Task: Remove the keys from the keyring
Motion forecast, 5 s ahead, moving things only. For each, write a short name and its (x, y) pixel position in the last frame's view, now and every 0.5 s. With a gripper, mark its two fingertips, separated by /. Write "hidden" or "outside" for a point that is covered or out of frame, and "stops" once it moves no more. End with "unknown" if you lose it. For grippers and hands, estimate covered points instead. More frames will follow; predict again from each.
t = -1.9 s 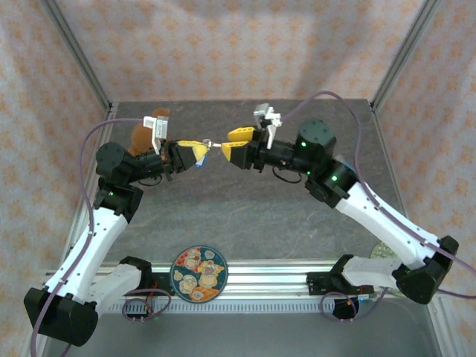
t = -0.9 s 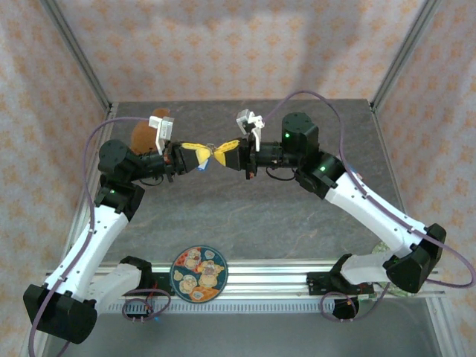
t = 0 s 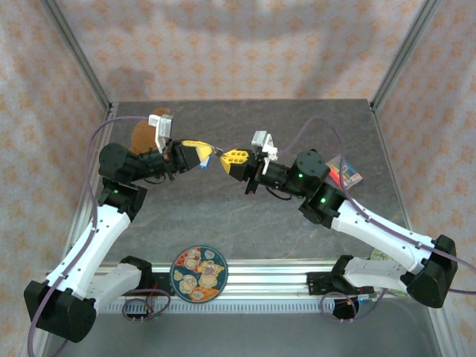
keyring with blue tag: (206, 158) (204, 155) (203, 155) (203, 155) (210, 152) (214, 152) (214, 157) (215, 162) (217, 157) (223, 153) (219, 164)
silver key: (225, 156) (219, 152) (217, 151) (218, 150) (224, 149) (227, 151) (226, 154) (225, 158) (227, 153) (234, 149) (230, 158)
robot's left gripper: (210, 147)/(210, 147) (207, 144)/(207, 144) (206, 144)/(206, 144) (206, 144)/(206, 144) (200, 143)/(204, 147) (205, 137)/(210, 145) (214, 151)/(216, 155) (213, 150)/(213, 150) (212, 144)/(213, 144) (200, 140)/(206, 146) (211, 149)/(216, 156)
robot's right gripper: (223, 158)/(223, 158) (221, 161)/(225, 155) (229, 151)/(238, 138) (213, 157)/(217, 151) (220, 151)/(220, 151) (224, 157)/(224, 157) (221, 161)/(221, 161) (223, 160)/(223, 160) (224, 156)/(224, 156) (233, 152)/(233, 152) (228, 165)/(228, 165)

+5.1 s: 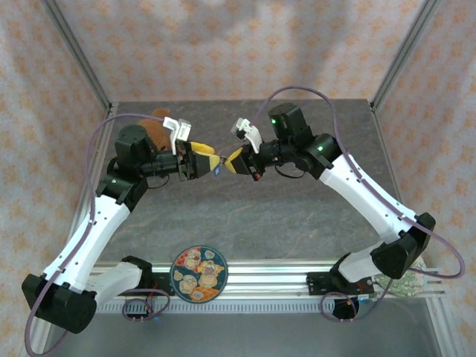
keyring with blue tag: (218, 167) (217, 170) (216, 165) (220, 161) (219, 165) (218, 170) (219, 170) (221, 169) (217, 170) (211, 172) (209, 181)
silver key: (229, 160) (228, 162) (229, 160) (232, 155) (230, 158) (229, 163) (230, 163) (232, 161) (241, 162) (252, 164) (259, 171)
robot's left gripper: (214, 151)/(218, 158) (217, 158)/(219, 162) (216, 155)/(216, 155) (214, 147)/(216, 149) (209, 143)/(214, 150) (217, 155)/(221, 162) (219, 161)/(219, 163) (219, 156)/(219, 156) (217, 146)/(218, 146) (210, 149)/(210, 149) (207, 173)/(207, 173)
robot's right gripper: (227, 165)/(227, 164) (226, 166)/(226, 166) (227, 164)/(227, 164) (229, 161)/(229, 161) (229, 159)/(229, 159) (227, 168)/(227, 167) (228, 168)/(228, 168) (231, 166)/(231, 166) (234, 165)/(234, 165) (247, 164)/(247, 164) (261, 173)/(261, 173)

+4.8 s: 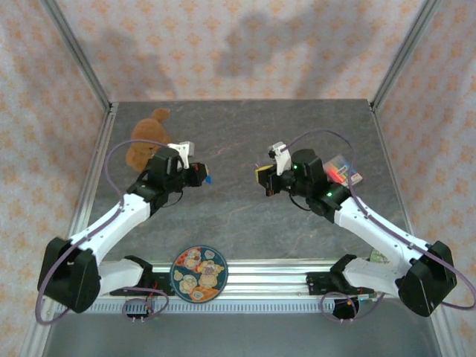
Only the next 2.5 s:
keyring with blue tag: (207, 178) (212, 186) stops
silver key: (258, 169) (261, 175) hidden hidden (263, 181) (263, 181)
robot's left gripper: (206, 168)/(206, 168) (201, 176)/(209, 174) (182, 165)/(205, 161) (169, 175)/(193, 171) (139, 178)/(169, 174) (134, 178)/(161, 174)
robot's right gripper: (257, 172)/(257, 172) (262, 177)/(262, 177) (264, 178)/(265, 178) (261, 175)/(268, 176) (292, 146)/(321, 150) (322, 168)/(348, 173)

